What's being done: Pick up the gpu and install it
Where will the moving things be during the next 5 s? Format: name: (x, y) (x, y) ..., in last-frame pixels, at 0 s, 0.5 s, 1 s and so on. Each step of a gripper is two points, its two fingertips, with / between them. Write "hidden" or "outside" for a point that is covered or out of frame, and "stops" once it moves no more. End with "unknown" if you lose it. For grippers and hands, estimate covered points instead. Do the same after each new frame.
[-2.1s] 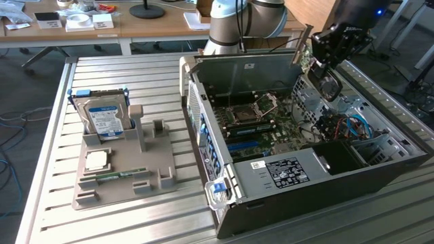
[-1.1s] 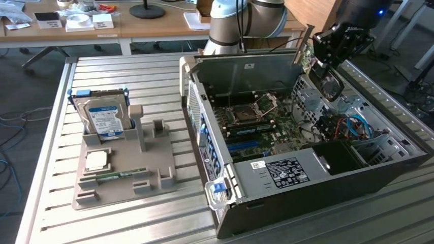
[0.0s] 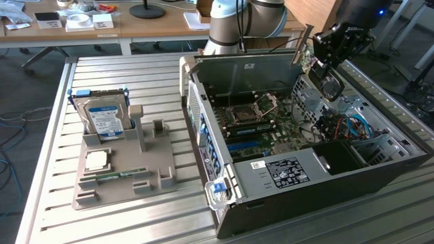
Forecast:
graphics card: (319, 73) (319, 73) (318, 72) (317, 72) (316, 72) (315, 72) (314, 72) (313, 72) stops

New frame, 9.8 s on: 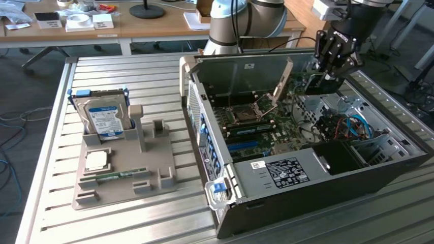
graphics card: (310, 81) (308, 82) (304, 83) (298, 85) (293, 87) (291, 88) (289, 89) (288, 90) stops
gripper: (318, 79)/(322, 84) (316, 80)/(320, 85) (311, 82)/(315, 87) (306, 83)/(310, 88) (301, 85)/(304, 90) (298, 85)/(302, 90) (298, 85)/(301, 90) (297, 87)/(300, 92) stops

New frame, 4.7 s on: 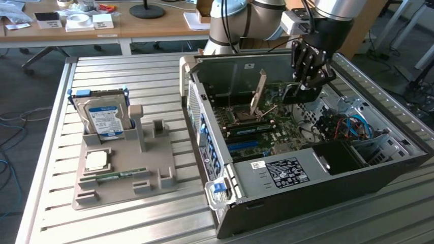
graphics card: (285, 92) (285, 93) (284, 93) (283, 94) (281, 95) (279, 97) (277, 100) (274, 102) (272, 106) (270, 108) (270, 109)
gripper: (295, 89)/(298, 94) (294, 89)/(298, 94) (294, 90)/(297, 95) (292, 91)/(295, 96) (290, 92)/(294, 97) (289, 93)/(292, 98) (285, 96)/(288, 101) (283, 99)/(286, 104) (280, 102)/(284, 107) (279, 105)/(282, 110) (279, 105)/(282, 111)

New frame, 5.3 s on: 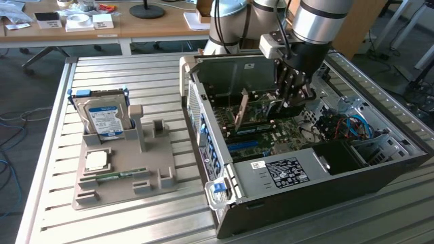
graphics card: (270, 110) (267, 114) (265, 117) (263, 119) (263, 119) (262, 119) (260, 121) (258, 122) (257, 124) (255, 125) (254, 127)
gripper: (279, 106)/(282, 111) (277, 109)/(280, 114) (275, 111)/(278, 117) (273, 114)/(276, 119) (273, 114)/(276, 119) (272, 115)/(275, 120) (270, 116)/(273, 122) (268, 119)/(271, 124) (266, 120)/(269, 126) (264, 122)/(267, 127) (263, 124)/(265, 129)

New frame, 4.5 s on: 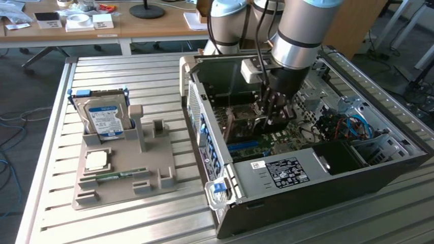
graphics card: (255, 125) (254, 127) (252, 128) (251, 129) (250, 130) (249, 131) stops
gripper: (264, 122)/(267, 127) (263, 124)/(265, 129) (262, 124)/(265, 130) (260, 125)/(263, 131) (258, 127)/(261, 132) (258, 127)/(261, 133) (257, 127)/(260, 133) stops

